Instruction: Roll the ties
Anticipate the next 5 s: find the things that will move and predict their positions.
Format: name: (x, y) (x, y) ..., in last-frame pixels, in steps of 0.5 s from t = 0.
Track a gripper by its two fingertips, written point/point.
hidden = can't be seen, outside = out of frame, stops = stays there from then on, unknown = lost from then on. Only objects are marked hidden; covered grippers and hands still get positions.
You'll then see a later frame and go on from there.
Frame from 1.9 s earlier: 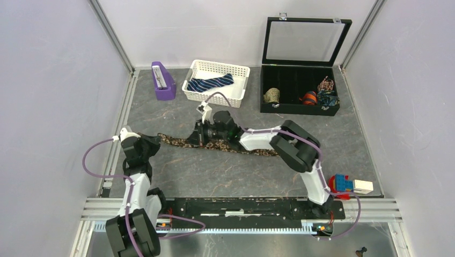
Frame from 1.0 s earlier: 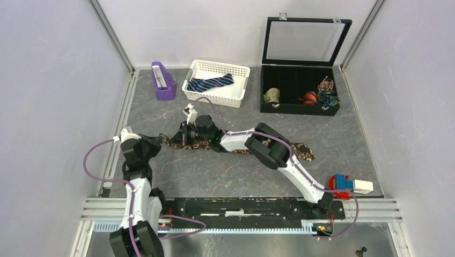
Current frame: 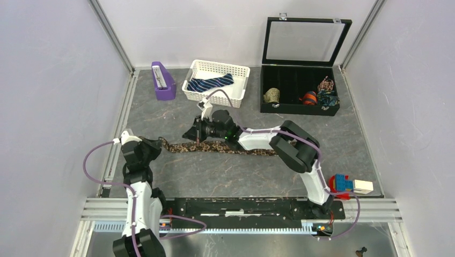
robot's left gripper: (160, 141)/(160, 141) (172, 143)/(172, 143) (182, 146)/(182, 146) (185, 144)/(185, 144) (183, 143)/(188, 141) (174, 136)/(178, 134) (163, 148)/(167, 143) (172, 153)/(173, 152) (179, 157)/(179, 157) (179, 150)/(179, 149) (177, 147)/(178, 146)
robot's right gripper: (183, 135)/(183, 135) (201, 135)/(201, 135) (210, 135)/(210, 135) (211, 136)/(211, 136) (211, 136)/(211, 136) (202, 131)/(202, 131) (186, 138)/(186, 138) (179, 133)/(180, 132) (181, 138)/(182, 137) (185, 141)/(185, 141) (183, 131)/(184, 130)

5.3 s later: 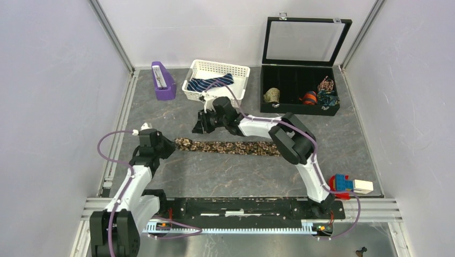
robot's left gripper: (176, 145)/(176, 145) (170, 145)/(173, 141) (167, 145)/(173, 140) (171, 147)/(175, 142) (170, 145)/(174, 139) (175, 143)/(178, 139) (177, 142)/(179, 140) (181, 138)/(181, 138) (178, 139)/(178, 139) (180, 138)/(181, 138) (183, 139)/(183, 139)
robot's right gripper: (193, 131)/(195, 130) (183, 137)/(184, 136) (187, 143)/(187, 143) stops

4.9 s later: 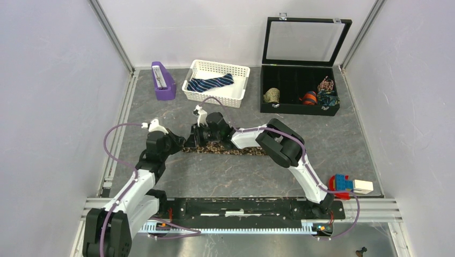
robot's left gripper: (183, 139)/(183, 139) (187, 142)/(187, 142) (191, 140)/(191, 140) (197, 143)/(198, 143) (196, 142)/(202, 141) (194, 137)/(205, 134) (170, 139)/(183, 132) (173, 146)/(182, 140) (176, 144)/(184, 138) (179, 145)/(186, 139) (183, 146)/(189, 141)
robot's right gripper: (184, 145)/(186, 145) (194, 147)/(195, 147) (206, 144)/(208, 144) (217, 141)/(219, 141) (217, 140)/(219, 140) (215, 139)/(219, 138) (203, 143)/(208, 141) (200, 143)/(204, 142) stops

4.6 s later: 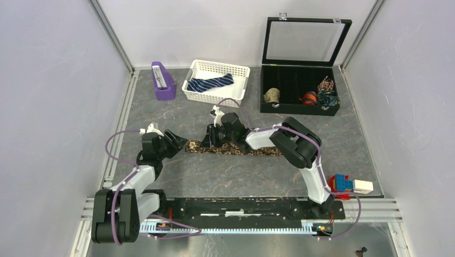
robot's left gripper: (180, 146)/(187, 140) (183, 145)/(189, 140) (185, 145)/(190, 141) (190, 144)/(193, 141) (187, 144)/(193, 140) (183, 144)/(189, 139) (186, 148)/(190, 143) (190, 148)/(193, 145) (191, 147)/(192, 146) stops

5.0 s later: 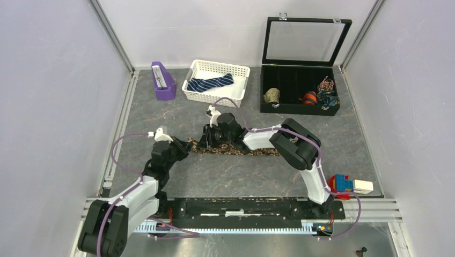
brown floral tie: (250, 150) (251, 150) (254, 150) (258, 151) (263, 152) (269, 153) (272, 153) (272, 153) (270, 153) (267, 153) (264, 153)
robot's left gripper: (191, 144)/(192, 143) (191, 143)/(192, 142) (199, 144)/(201, 144) (204, 144)/(206, 144) (213, 145)/(214, 145) (219, 147)/(225, 149) (219, 148)/(231, 152) (218, 149)/(233, 154) (218, 149)/(233, 154) (208, 143)/(222, 145) (197, 146)/(212, 147)
robot's right gripper: (198, 145)/(200, 145) (194, 146)/(196, 145) (202, 148)/(204, 147) (215, 140)/(218, 140) (229, 138)/(232, 137) (229, 139)/(233, 139) (225, 142)/(230, 141) (224, 146)/(229, 145) (222, 148)/(228, 146) (218, 139)/(223, 138) (220, 144)/(225, 143)

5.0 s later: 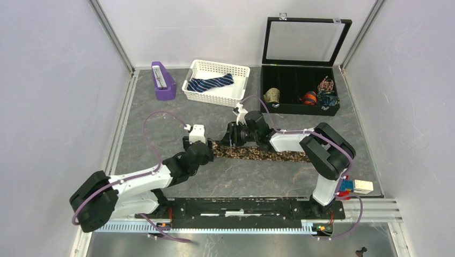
robot's left gripper: (197, 146)/(211, 147) (194, 147)/(208, 146) (191, 149)/(205, 147) (193, 158)/(200, 156) (203, 162)/(208, 160) (204, 160)/(208, 159) (203, 158)/(205, 157) (201, 156)/(204, 156) (202, 155)/(204, 155) (193, 155)/(203, 152) (191, 150)/(202, 146)
robot's right gripper: (219, 144)/(224, 143) (216, 149)/(221, 148) (215, 151)/(219, 150) (210, 130)/(215, 128) (211, 135)/(213, 134) (209, 143)/(211, 142) (207, 145)/(210, 144) (207, 146)/(209, 145) (208, 139)/(212, 138) (217, 137)/(220, 136) (213, 147)/(215, 146)

